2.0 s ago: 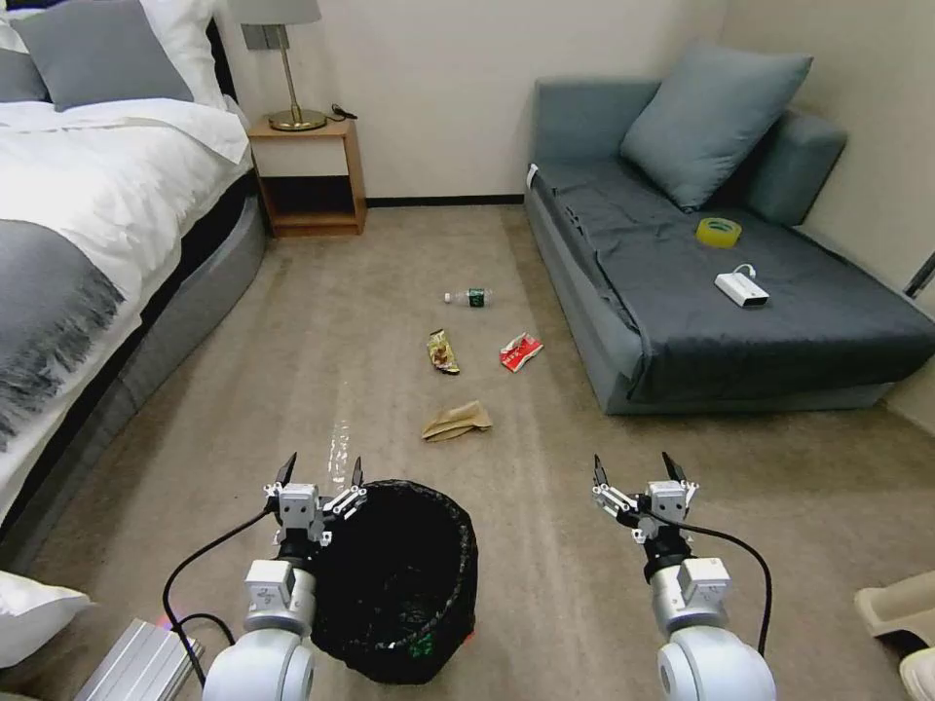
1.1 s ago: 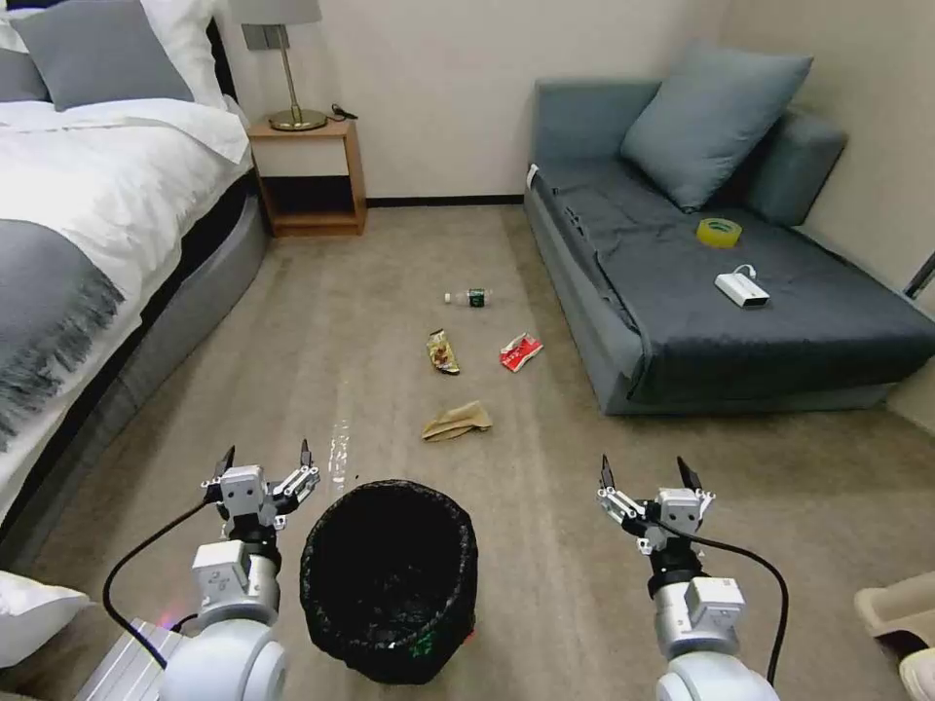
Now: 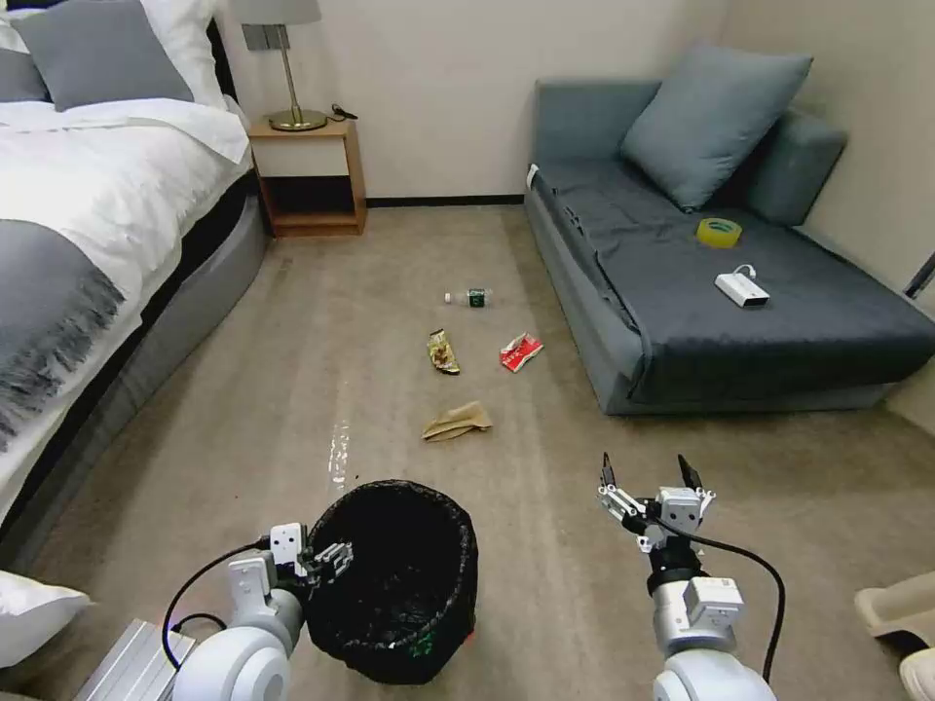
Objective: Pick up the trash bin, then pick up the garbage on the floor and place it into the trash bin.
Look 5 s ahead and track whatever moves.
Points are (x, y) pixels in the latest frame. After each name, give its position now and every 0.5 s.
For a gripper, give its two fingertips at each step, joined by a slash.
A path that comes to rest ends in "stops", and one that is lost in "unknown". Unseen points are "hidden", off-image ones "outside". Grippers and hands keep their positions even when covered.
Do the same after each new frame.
black trash bin: (389, 580) (394, 573) (388, 539) (368, 497) (345, 483) (327, 476) (309, 469) (291, 461) (283, 460) (275, 460) (254, 472)
brown paper bag: (457, 422) (457, 422) (457, 422) (457, 422) (457, 430) (457, 450) (457, 469) (457, 489) (457, 559) (457, 584) (457, 584)
yellow snack wrapper: (443, 352) (443, 352) (443, 352) (443, 352) (442, 357) (442, 371) (442, 384) (441, 397) (440, 442) (440, 460) (440, 460)
red and white wrapper: (520, 352) (520, 352) (520, 352) (520, 352) (521, 357) (524, 371) (526, 385) (529, 399) (536, 444) (539, 460) (539, 460)
robot's left gripper: (300, 547)/(348, 538) (325, 545)/(338, 543) (317, 516)/(320, 516) (291, 465)/(294, 464) (269, 462)/(272, 461) (235, 454)/(239, 453) (221, 449)/(224, 448) (211, 448)/(215, 447) (201, 448)/(205, 447) (192, 448)/(196, 447) (170, 455)/(174, 454)
robot's right gripper: (680, 462)/(607, 459) (682, 463)/(608, 459) (678, 466)/(605, 463) (667, 472)/(594, 471) (660, 473)/(587, 474) (652, 474)/(580, 476) (648, 473)/(577, 476) (645, 473)/(574, 476) (640, 473)/(569, 478) (603, 465)/(535, 478) (524, 481)/(478, 517)

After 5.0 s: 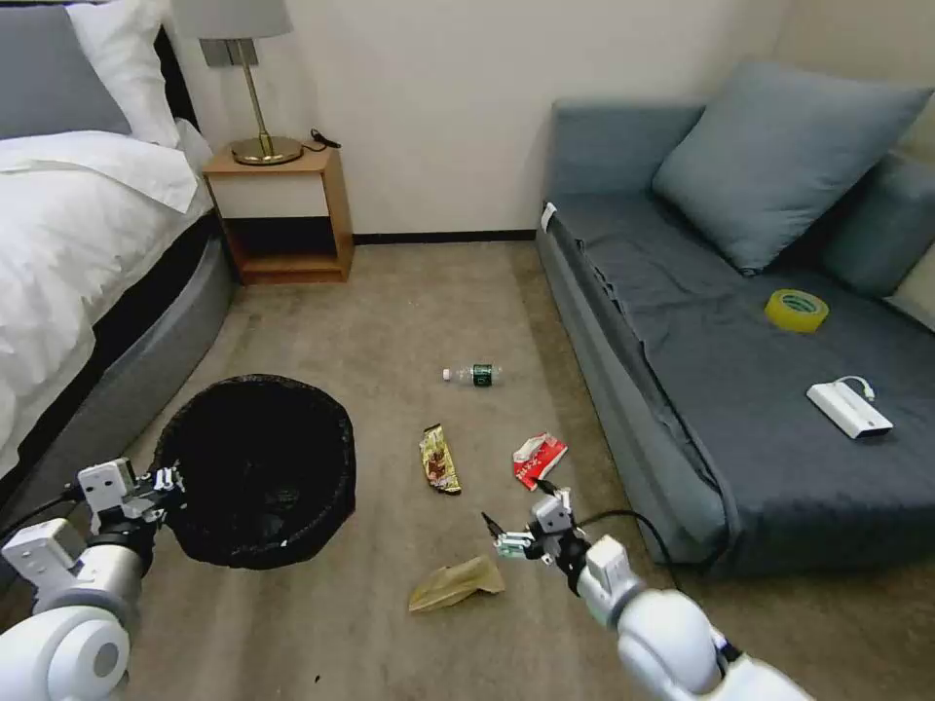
black trash bin: (254, 472) (237, 470) (216, 472) (221, 475) (226, 476) (245, 479) (282, 487) (320, 491) (319, 490) (316, 487) (311, 484)
brown paper bag: (457, 584) (457, 584) (457, 584) (457, 584) (447, 584) (447, 541) (438, 446) (339, 388) (308, 450) (305, 486) (310, 496)
robot's left gripper: (170, 455)/(174, 454) (145, 462)/(149, 460) (131, 461)/(134, 460) (137, 465)/(141, 464) (144, 465)/(147, 464) (171, 467)/(174, 466) (211, 475)/(214, 474) (246, 473)/(249, 472) (245, 471)/(248, 470) stops
robot's right gripper: (524, 481)/(478, 517) (481, 535)/(449, 581) (481, 552)/(459, 599) (474, 558)/(455, 605) (461, 565)/(451, 587) (446, 549)/(446, 549) (452, 431)/(452, 431) (352, 401)/(351, 401) (309, 483)/(309, 483) (308, 484)/(293, 503) (359, 445)/(322, 492)

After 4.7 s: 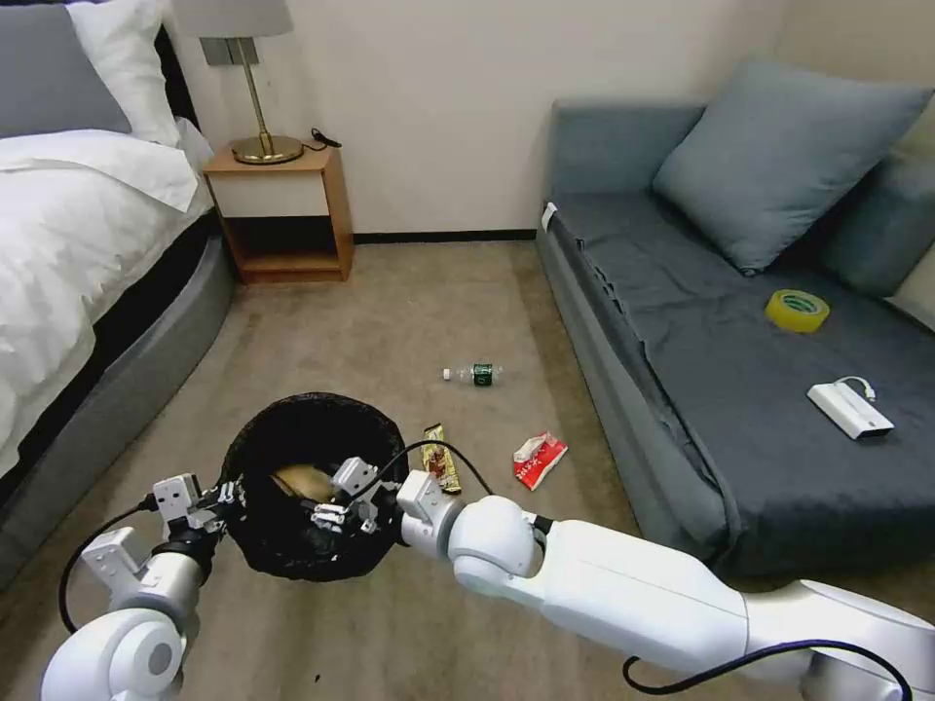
black trash bin: (314, 486) (308, 482) (302, 479) (295, 475) (286, 465) (279, 461) (270, 461) (261, 460) (253, 464) (249, 482) (245, 487)
brown paper bag: (311, 494) (309, 498) (304, 501) (294, 497) (289, 487) (283, 483) (276, 482) (268, 481) (259, 485) (253, 504) (251, 507)
yellow snack wrapper: (440, 460) (440, 460) (440, 460) (440, 460) (440, 460) (440, 460) (438, 493) (436, 526) (434, 552) stops
red and white wrapper: (539, 460) (539, 460) (539, 460) (539, 460) (539, 460) (539, 460) (543, 492) (546, 524) (549, 549) stops
robot's left gripper: (241, 470)/(244, 469) (237, 467)/(240, 466) (226, 464)/(229, 463) (214, 458)/(217, 458) (205, 450)/(208, 449) (196, 448)/(199, 447) (180, 448)/(183, 447) (169, 448)/(172, 447) (169, 448)/(173, 447) (168, 473)/(171, 472) (165, 467)/(168, 467)
robot's right gripper: (320, 470)/(296, 501) (406, 402)/(358, 449) (535, 388)/(474, 414) (585, 440)/(518, 463) (579, 488)/(512, 513) (572, 496)/(505, 522) (562, 504)/(496, 531) (555, 509)/(489, 537) (541, 511)/(478, 541) (514, 517)/(463, 545) (459, 536)/(413, 560)

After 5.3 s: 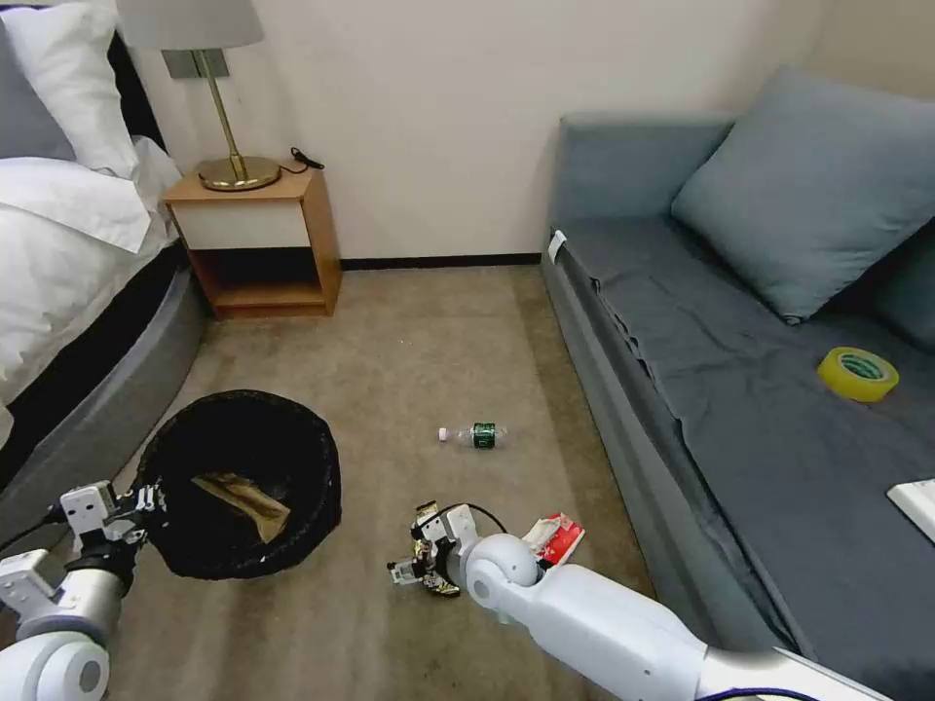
black trash bin: (238, 483) (237, 485) (235, 486) (229, 488) (229, 483) (223, 492) (223, 494) (223, 494) (234, 494) (262, 494) (291, 494)
brown paper bag: (245, 502) (244, 503) (243, 504) (236, 505) (238, 501) (231, 509) (231, 511) (232, 511) (240, 511) (268, 510) (295, 510)
yellow snack wrapper: (434, 552) (434, 552) (434, 552) (434, 552) (434, 552) (433, 551) (428, 548) (422, 544) (435, 518) (452, 386) (371, 340)
robot's left gripper: (157, 470)/(161, 469) (155, 470)/(158, 469) (153, 472)/(156, 471) (146, 476)/(149, 475) (147, 469)/(150, 468) (141, 479)/(144, 478) (140, 481)/(144, 480) (142, 480)/(145, 479) (149, 479)/(152, 478) (183, 476)/(186, 475) (216, 474)/(219, 473)
robot's right gripper: (434, 544)/(389, 568) (453, 544)/(411, 567) (447, 551)/(405, 576) (446, 555)/(404, 583) (459, 554)/(417, 576) (447, 566)/(405, 590) (443, 565)/(414, 583) (435, 567)/(422, 575) (436, 547)/(436, 547) (449, 410)/(449, 410) (358, 382)/(358, 382)

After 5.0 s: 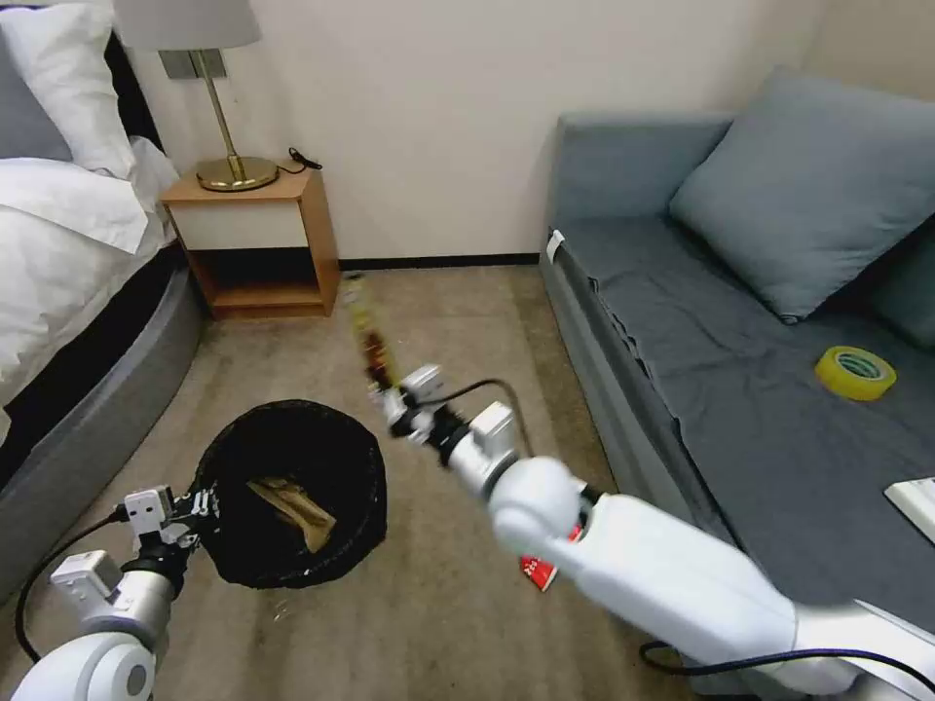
black trash bin: (291, 494) (307, 498) (318, 501) (318, 500) (312, 498) (304, 496) (301, 486) stops
brown paper bag: (295, 510) (310, 513) (321, 514) (321, 514) (315, 512) (306, 509) (302, 499) (298, 497) (301, 501) stops
yellow snack wrapper: (371, 340) (269, 450) (302, 469) (337, 476) (336, 475) (328, 472) (324, 463) (320, 460) (323, 464) stops
robot's left gripper: (216, 474)/(219, 473) (231, 476)/(234, 476) (244, 478)/(247, 477) (245, 479)/(248, 478) (242, 477)/(244, 477) (229, 477)/(232, 477) (225, 465)/(228, 465) (223, 460)/(226, 460) (227, 464)/(230, 463) stops
robot's right gripper: (358, 382)/(358, 382) (274, 478)/(273, 479) (316, 491)/(306, 502) (353, 477)/(318, 520) (363, 445)/(319, 499) (484, 407)/(434, 434) (549, 513)/(497, 513) (574, 526)/(526, 516) (579, 532)/(538, 522) (563, 530)/(547, 526) (554, 525)/(554, 525)

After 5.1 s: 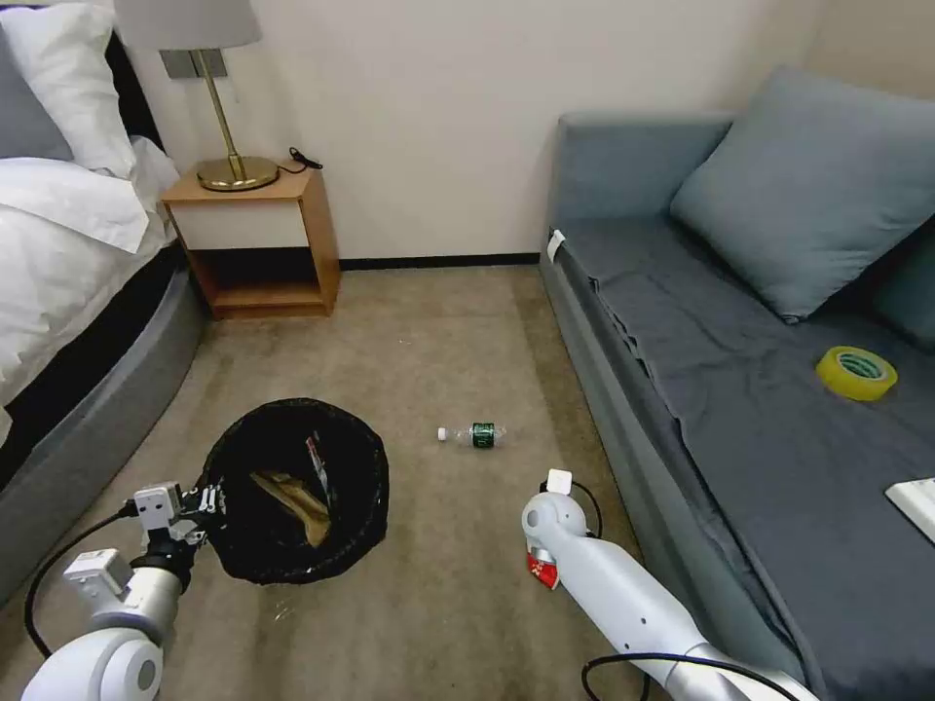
black trash bin: (295, 491) (296, 492) (299, 497) (309, 501) (327, 502) (333, 502) (335, 502) (329, 499) (323, 496) (313, 491) (308, 486)
brown paper bag: (295, 504) (295, 505) (298, 512) (308, 516) (326, 516) (332, 513) (333, 513) (331, 511) (325, 510) (314, 506) (310, 502)
yellow snack wrapper: (318, 469) (319, 470) (321, 477) (332, 482) (351, 482) (358, 479) (359, 479) (352, 478) (347, 474) (336, 469) (332, 464)
red and white wrapper: (552, 549) (520, 477) (455, 381) (349, 403) (294, 489) (291, 529) (313, 530) (321, 540) (316, 543) (307, 539) (302, 535)
robot's left gripper: (221, 468)/(224, 468) (223, 470)/(226, 469) (228, 475)/(230, 474) (238, 476)/(241, 476) (259, 477)/(262, 477) (264, 474)/(266, 473) (265, 475)/(267, 475) (258, 475)/(261, 474) (250, 472)/(253, 472) (242, 469)/(245, 469) (231, 462)/(234, 461)
robot's right gripper: (553, 522)/(553, 522) (526, 463)/(526, 463) (455, 345)/(455, 345) (345, 392)/(345, 393) (295, 478)/(295, 478) (284, 524)/(284, 525) (313, 503)/(298, 522) (343, 429)/(304, 478) (438, 356)/(386, 405) (560, 384)/(497, 406) (594, 399)/(526, 416)

